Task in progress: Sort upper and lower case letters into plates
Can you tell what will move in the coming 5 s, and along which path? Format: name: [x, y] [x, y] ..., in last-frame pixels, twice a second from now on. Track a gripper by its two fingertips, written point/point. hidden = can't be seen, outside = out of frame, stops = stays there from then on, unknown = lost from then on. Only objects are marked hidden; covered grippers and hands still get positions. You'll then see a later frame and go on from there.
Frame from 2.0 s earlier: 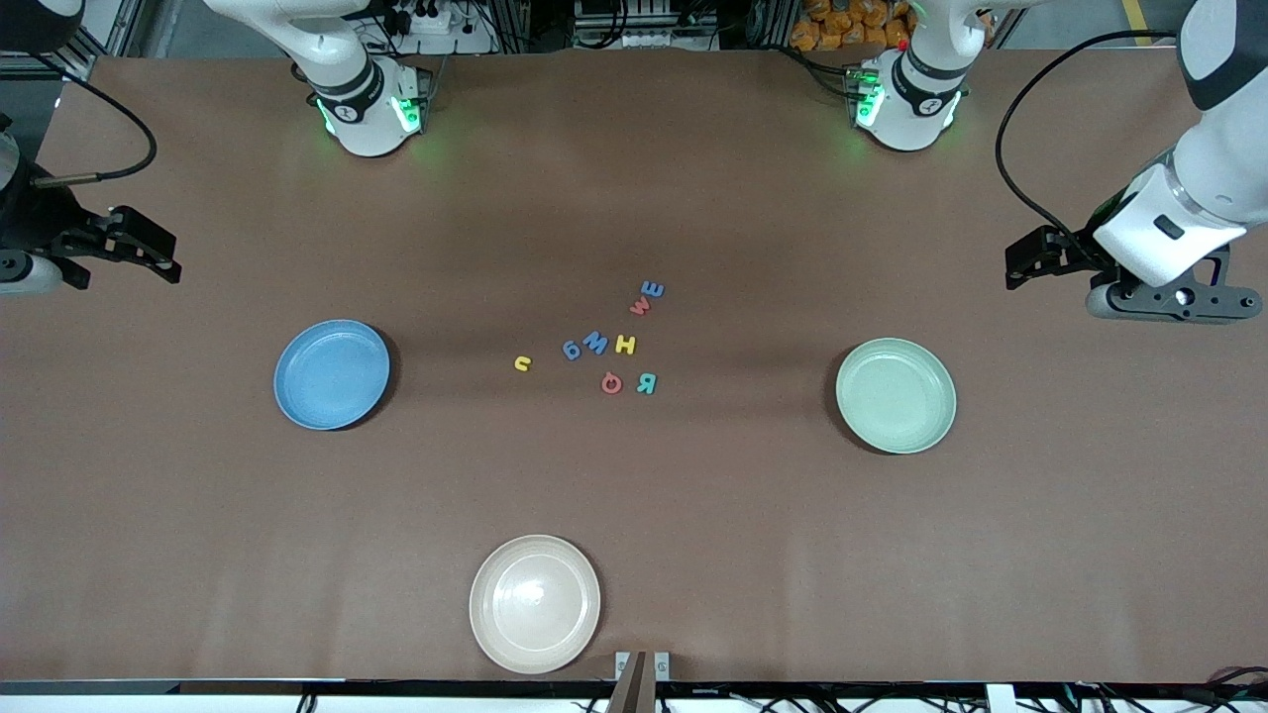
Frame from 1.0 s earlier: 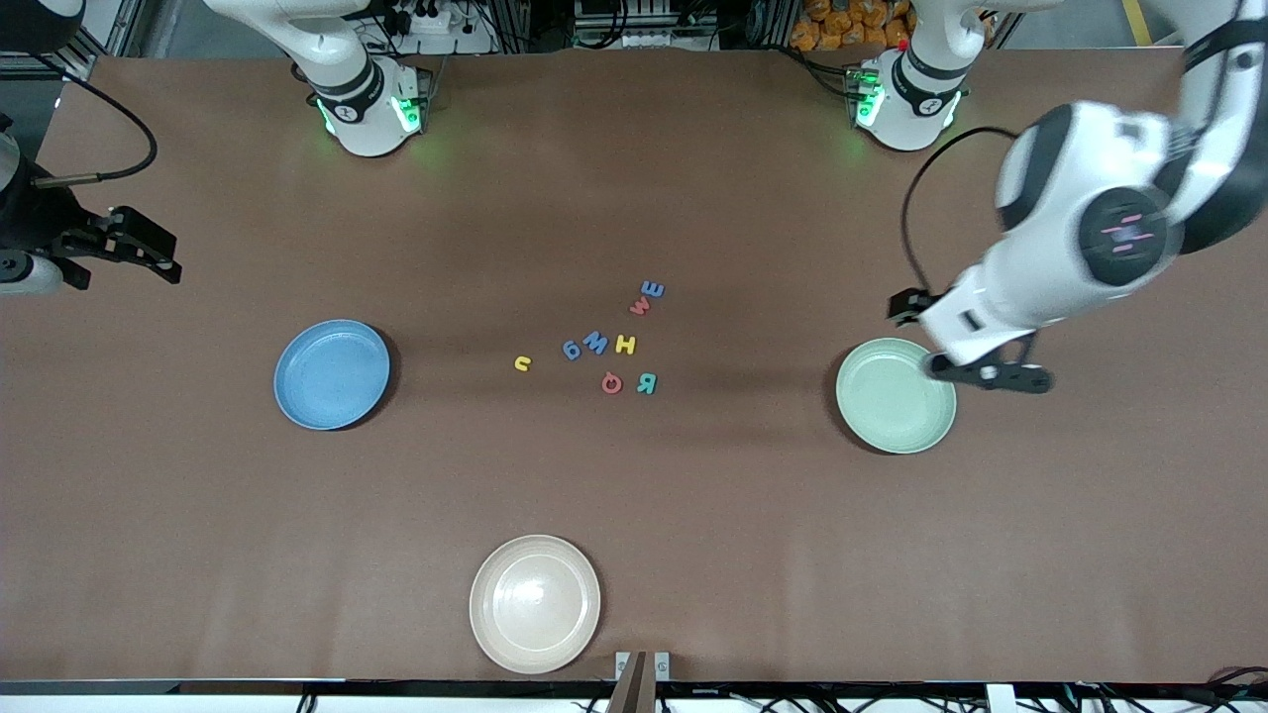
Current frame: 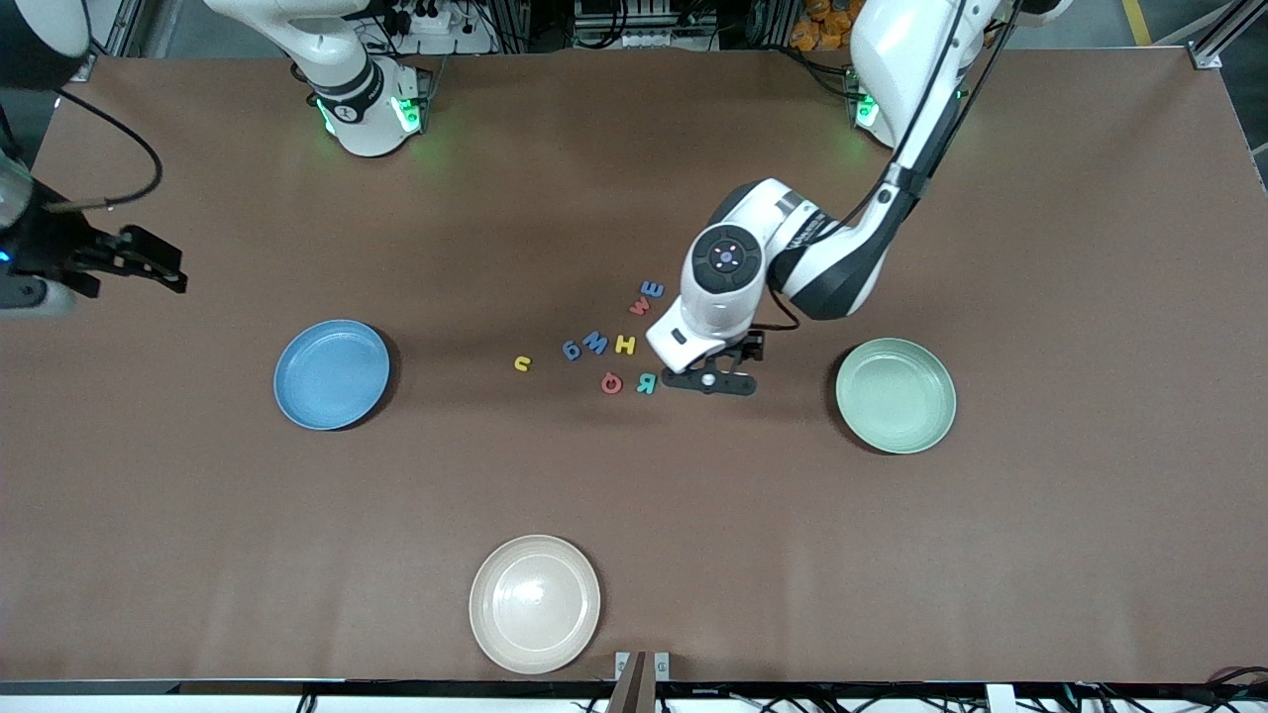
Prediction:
robot's left gripper: [676, 353]/[732, 359] [614, 360]/[666, 372] [609, 356]/[660, 366] [603, 346]/[652, 352] [603, 346]/[652, 351] [611, 348]/[659, 352] [609, 346]/[657, 349] [610, 343]/[641, 345] [615, 339]/[632, 340] [686, 353]/[703, 352] [778, 368]/[798, 367]
robot's right gripper: [108, 292]/[187, 288] [170, 317]/[242, 310] [228, 340]/[291, 333] [353, 360]/[410, 369] [424, 370]/[469, 384] [469, 368]/[505, 386] [501, 356]/[536, 372] [501, 354]/[537, 366] [504, 354]/[534, 362] [508, 355]/[532, 362] [514, 358]/[527, 361]

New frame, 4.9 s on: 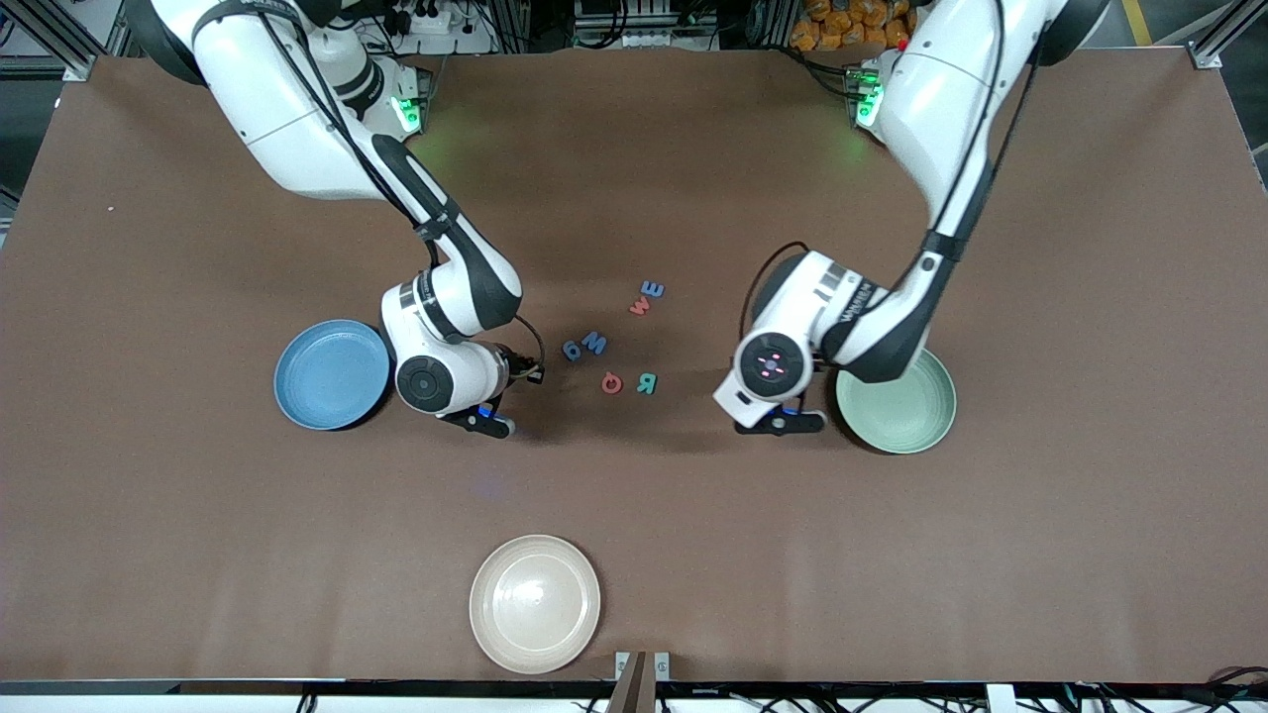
robot's left gripper: [764, 365]/[783, 364] [850, 387]/[870, 385] [857, 398]/[891, 394] [790, 388]/[844, 386] [684, 378]/[737, 366] [620, 383]/[674, 390] [612, 381]/[662, 394] [630, 389]/[667, 398] [644, 380]/[667, 384] [642, 375]/[665, 378] [638, 369]/[660, 372]
robot's right gripper: [515, 358]/[528, 361] [495, 357]/[508, 361] [395, 360]/[410, 362] [323, 365]/[338, 364] [309, 377]/[357, 374] [309, 375]/[364, 368] [383, 350]/[438, 329] [438, 339]/[488, 312] [483, 332]/[527, 300] [494, 331]/[537, 302] [524, 339]/[560, 311]

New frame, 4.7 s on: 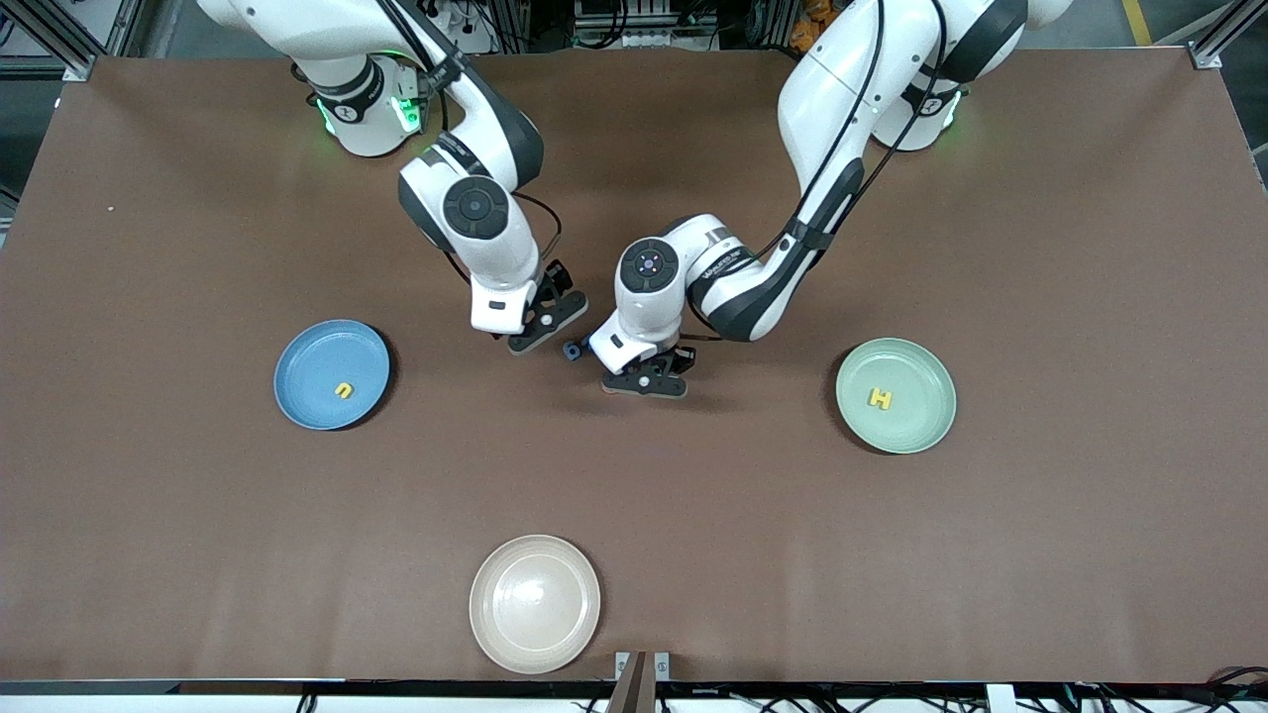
robot's left gripper: [638, 372]/[661, 375] [639, 368]/[662, 371] [643, 367]/[666, 370] [650, 370]/[665, 373] [669, 381]/[685, 383] [800, 403]/[817, 406] [894, 387]/[924, 391] [851, 380]/[905, 388] [779, 377]/[834, 381] [676, 363]/[731, 366] [614, 377]/[666, 383]
robot's right gripper: [513, 331]/[554, 303] [533, 344]/[565, 317] [543, 352]/[569, 330] [546, 353]/[569, 334] [551, 356]/[573, 339] [558, 354]/[572, 343] [556, 357]/[567, 349] [502, 367]/[514, 360] [380, 362]/[394, 354] [309, 352]/[323, 345] [274, 357]/[320, 340]

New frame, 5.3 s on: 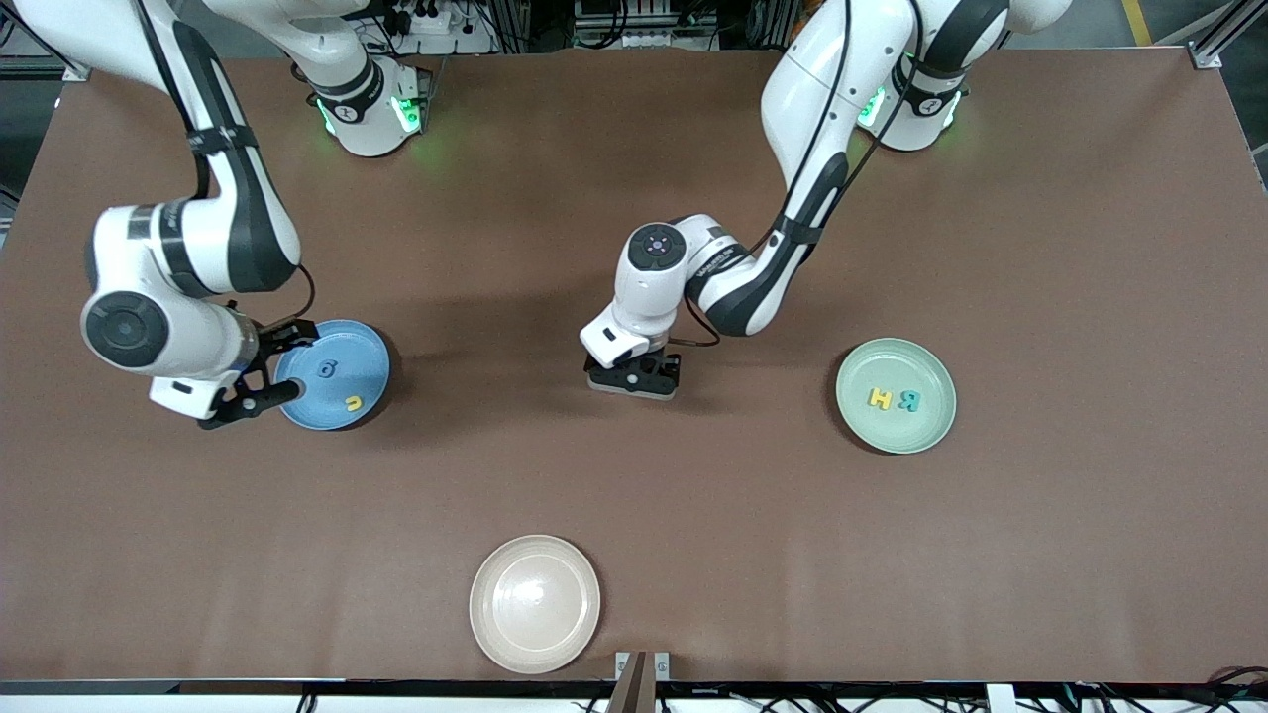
robot's left gripper: [600, 383]/[650, 391] [584, 382]/[634, 393] [586, 387]/[633, 400] [598, 393]/[627, 401] [598, 389]/[625, 393] [601, 388]/[620, 391] [620, 391]/[639, 394] [691, 418]/[711, 421] [797, 427]/[818, 432] [873, 407]/[894, 414] [882, 381]/[905, 387]
robot's right gripper: [244, 363]/[303, 342] [186, 349]/[257, 328] [156, 324]/[229, 308] [155, 321]/[226, 308] [162, 322]/[231, 310] [170, 324]/[238, 312] [179, 325]/[247, 314] [264, 326]/[329, 322] [394, 329]/[453, 338] [511, 325]/[563, 344] [590, 304]/[633, 328]

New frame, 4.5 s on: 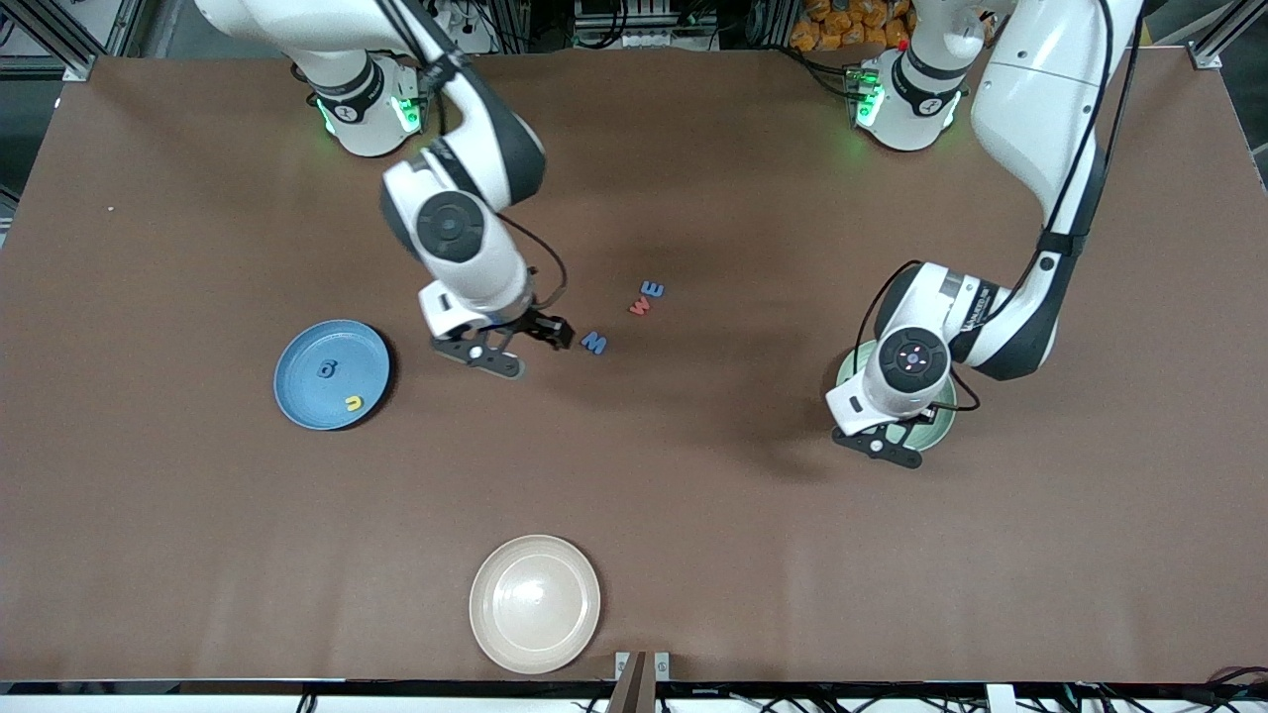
robot's left gripper: [870, 410]/[891, 416] [882, 382]/[903, 388] [864, 376]/[917, 389] [815, 385]/[870, 391] [788, 398]/[844, 399] [759, 393]/[814, 393] [761, 398]/[817, 398] [759, 401]/[815, 400] [671, 374]/[727, 385] [602, 365]/[650, 387] [580, 342]/[623, 365]
robot's right gripper: [503, 325]/[555, 343] [587, 305]/[630, 328] [610, 302]/[644, 325] [624, 308]/[653, 329] [628, 305]/[655, 324] [630, 303]/[654, 320] [636, 308]/[647, 316] [602, 319]/[615, 327] [457, 359]/[473, 365] [310, 356]/[327, 357] [304, 361]/[320, 360]

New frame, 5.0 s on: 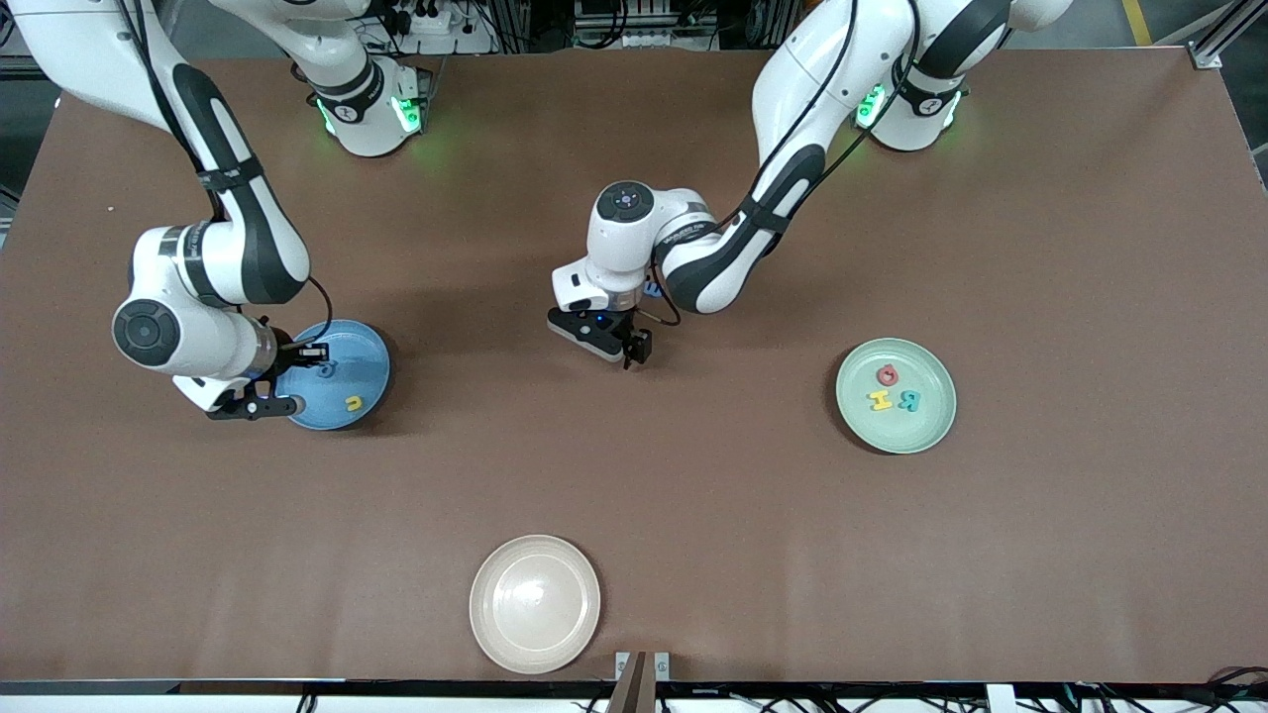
blue letter M: hidden hidden hidden hidden [616, 335] hidden hidden hidden hidden hidden [866, 374]
robot's left gripper: [580, 341]/[623, 365] [573, 338]/[616, 360] [573, 339]/[603, 355] [574, 341]/[594, 352] [585, 349]/[606, 359] [663, 375]/[685, 384] [805, 391]/[829, 400] [894, 379]/[917, 388] [865, 377]/[889, 385] [861, 382]/[914, 398] [928, 419]/[990, 431]
robot's right gripper: [304, 361]/[320, 360] [274, 370]/[326, 366] [172, 353]/[238, 354] [123, 320]/[194, 321] [121, 312]/[194, 312] [127, 310]/[200, 309] [227, 332]/[296, 333] [438, 317]/[500, 313] [570, 304]/[619, 276] [636, 304]/[667, 270] [645, 304]/[666, 273]

